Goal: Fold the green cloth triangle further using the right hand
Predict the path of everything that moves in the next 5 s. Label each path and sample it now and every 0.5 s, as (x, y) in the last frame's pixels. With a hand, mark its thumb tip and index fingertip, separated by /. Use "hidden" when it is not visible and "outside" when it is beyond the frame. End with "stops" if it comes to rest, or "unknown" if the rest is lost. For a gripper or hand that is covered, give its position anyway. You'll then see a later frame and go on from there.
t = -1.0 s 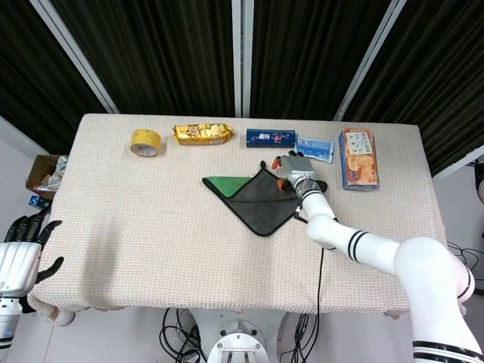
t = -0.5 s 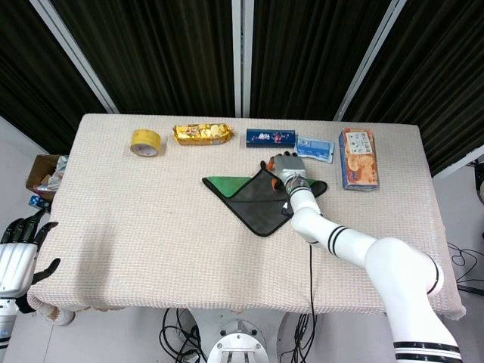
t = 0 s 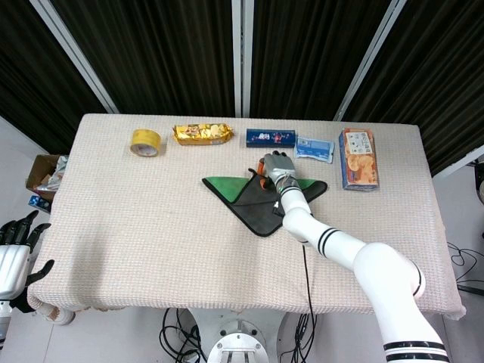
green and grey cloth: (264, 199) (264, 200) (264, 200) (264, 200) (264, 200) (267, 199) (256, 200) (248, 199) stops
right robot hand: (263, 187)/(259, 172) (256, 203)/(250, 192) (296, 206)/(282, 171) (327, 202)/(316, 166) (318, 197)/(313, 179) (321, 188)/(317, 174) (271, 180)/(264, 165) (232, 185)/(225, 167) (215, 188)/(195, 158) (230, 191)/(210, 159) (228, 202)/(209, 174)

